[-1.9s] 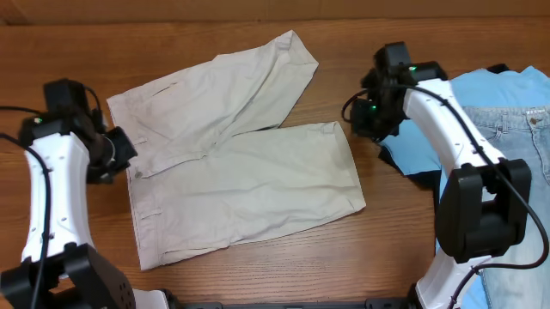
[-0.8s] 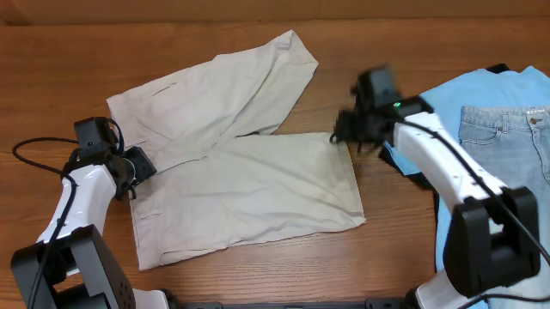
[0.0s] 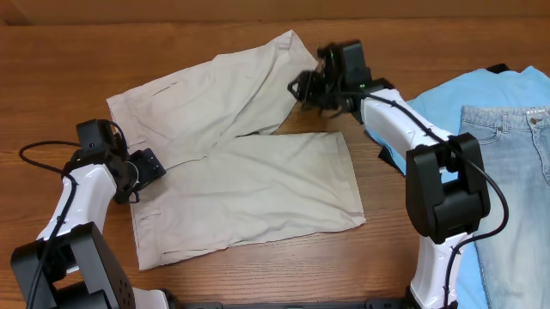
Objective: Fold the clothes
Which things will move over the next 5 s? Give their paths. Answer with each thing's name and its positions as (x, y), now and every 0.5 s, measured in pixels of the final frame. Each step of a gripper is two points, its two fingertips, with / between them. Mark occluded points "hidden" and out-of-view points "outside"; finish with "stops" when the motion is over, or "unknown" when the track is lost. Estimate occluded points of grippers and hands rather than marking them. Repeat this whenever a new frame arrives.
beige shorts: (230, 160) (230, 160) (235, 158) (260, 149) stops
robot's left gripper: (135, 186)/(160, 169) (141, 186)/(166, 168) (141, 186)/(167, 169) (140, 184)/(166, 167) (163, 161)/(186, 151) (205, 162)/(219, 160) (206, 160)/(220, 158) (207, 158)/(227, 154) stops
robot's right gripper: (287, 84)/(303, 89) (276, 90)/(297, 95) (296, 104)/(296, 104) (309, 74)/(331, 86) (315, 69)/(331, 75) (338, 92)/(338, 92) (349, 85)/(369, 90) (323, 78)/(344, 76) (337, 87)/(338, 87) (345, 61)/(347, 61) (338, 50)/(360, 49)

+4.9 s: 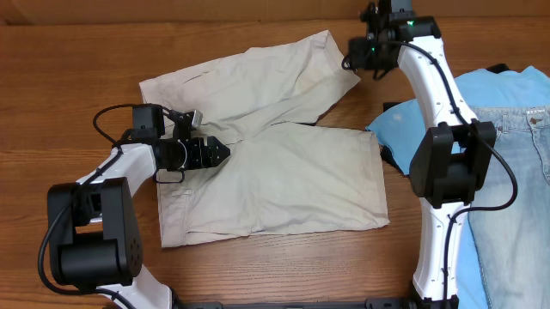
robot's right gripper: (346, 59)/(367, 59) (331, 78)/(337, 78) (325, 64)/(325, 64) (351, 76)/(351, 76) (363, 99)/(383, 98) (349, 91)/(369, 94) (348, 104)/(360, 107) (335, 67)/(335, 67) (365, 85)/(367, 85) (367, 101)/(397, 108) (365, 128)/(365, 128)

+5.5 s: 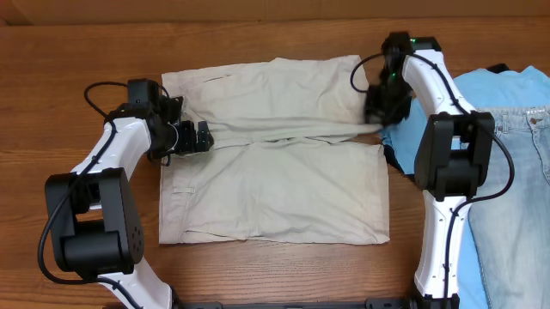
beige shorts: (273, 153) (273, 153) (273, 153) (273, 153) (273, 153) (273, 152) (273, 151) (273, 151) (273, 151) (273, 151) (254, 146)
robot's left gripper: (178, 147)/(212, 142) (174, 150)/(209, 144) (174, 151)/(208, 145) (174, 152)/(208, 146) (174, 153)/(208, 148) (174, 154)/(209, 148) (174, 154)/(209, 148) (182, 151)/(197, 149) (176, 130)/(197, 126) (192, 99)/(193, 99) (150, 113)/(150, 113)
robot's right gripper: (367, 120)/(382, 124) (351, 76)/(366, 81) (348, 78)/(357, 80) (345, 78)/(357, 80) (347, 84)/(350, 85) (358, 66)/(358, 66) (363, 74)/(383, 79) (368, 108)/(368, 108) (375, 111)/(375, 112) (381, 82)/(387, 83) (366, 96)/(374, 97)

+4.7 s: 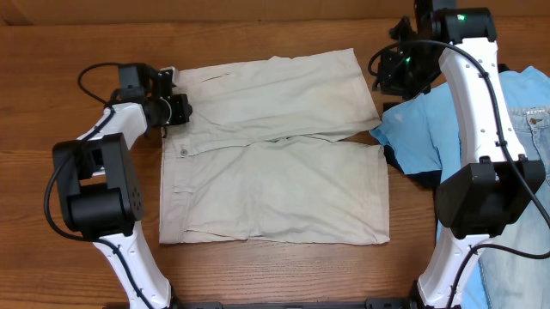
beige shorts: (273, 151) (241, 143) (209, 136) (213, 138) (213, 138) (211, 137) (211, 137) (209, 138) (214, 141) stops
robot's left gripper: (190, 110)/(190, 110) (119, 122)/(119, 121) (114, 102)/(116, 100) (120, 105)/(123, 104) (125, 178)/(143, 166) (128, 191)/(149, 177) (141, 184)/(142, 183) (119, 173)/(120, 173) (108, 188)/(121, 178) (146, 170)/(146, 170) (170, 185)/(171, 185)
robot's right gripper: (374, 88)/(381, 90) (350, 105)/(360, 106) (333, 174)/(338, 175) (345, 178)/(346, 178) (350, 176)/(353, 176) (349, 176)/(353, 176) (349, 176)/(353, 176) (349, 176)/(353, 176) (343, 176)/(356, 179) (352, 163)/(365, 165) (346, 184)/(354, 184)

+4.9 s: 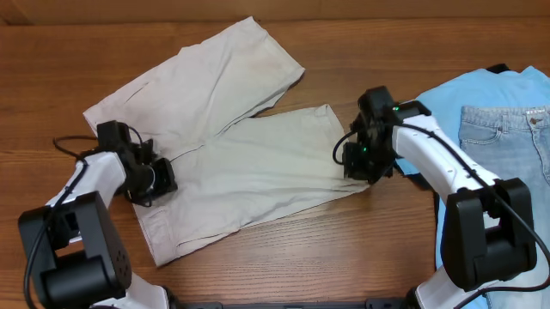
beige shorts: (218, 143) (213, 139) (211, 138) (211, 138) (211, 138) (211, 138) (211, 138) (211, 139) (208, 142) (207, 137) (210, 131)
robot's left gripper: (175, 187)/(175, 187) (150, 154)/(150, 153) (139, 148)/(146, 145) (121, 191)/(147, 174) (137, 244)/(161, 218) (144, 252)/(158, 230) (138, 263)/(151, 240) (144, 256)/(153, 239) (151, 251)/(151, 250) (116, 224)/(116, 223) (109, 228)/(109, 227)
robot's right gripper: (346, 177)/(353, 178) (337, 184)/(361, 186) (338, 188)/(358, 191) (344, 186)/(345, 186) (344, 186)/(344, 186) (344, 185)/(344, 185) (344, 185)/(345, 185) (343, 184)/(344, 184) (349, 190)/(349, 190) (354, 146)/(354, 146) (364, 100)/(364, 100)

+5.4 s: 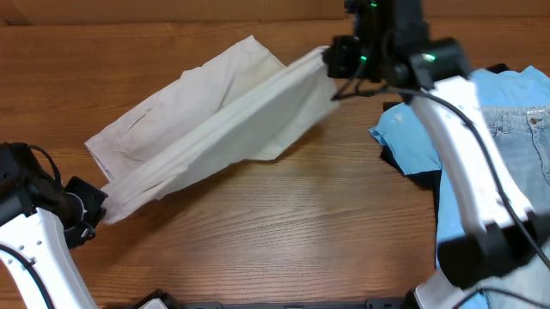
beige shorts: (216, 125) (210, 126) (209, 121) (208, 123) (207, 125) (207, 125) (206, 125) (205, 125) stops
robot's left gripper: (100, 215)/(100, 214) (92, 193)/(93, 193) (104, 179)/(105, 178) (103, 182)/(106, 175) (92, 177)/(106, 154) (175, 136)/(175, 136) (190, 126)/(190, 126) (148, 86)/(152, 86) (240, 113)/(240, 114) (204, 66)/(207, 66) (217, 70)/(218, 70)
robot's right gripper: (326, 54)/(327, 54) (299, 36)/(299, 36) (294, 32)/(294, 32) (295, 31)/(312, 31) (316, 62)/(350, 62) (317, 96)/(340, 97) (317, 119)/(341, 121) (317, 119)/(341, 121) (317, 121)/(342, 123) (317, 122)/(342, 124) (308, 113)/(341, 116)

